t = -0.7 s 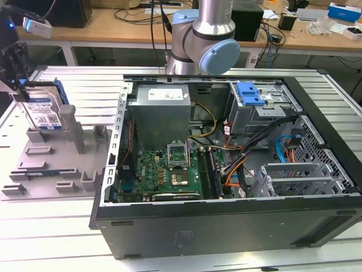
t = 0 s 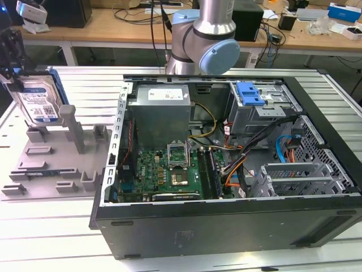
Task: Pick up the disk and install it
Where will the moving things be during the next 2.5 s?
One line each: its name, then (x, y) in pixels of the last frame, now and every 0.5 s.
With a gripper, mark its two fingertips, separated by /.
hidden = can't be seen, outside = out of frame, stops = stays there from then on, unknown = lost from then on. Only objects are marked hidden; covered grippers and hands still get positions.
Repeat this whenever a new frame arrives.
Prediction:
hard disk in blue caddy: (39, 99) (37, 95) (33, 88) (31, 81) (26, 71) (22, 62)
gripper: (22, 84)/(17, 92) (19, 79)/(13, 86) (15, 73)/(10, 80) (10, 65)/(4, 72) (5, 56)/outside outside

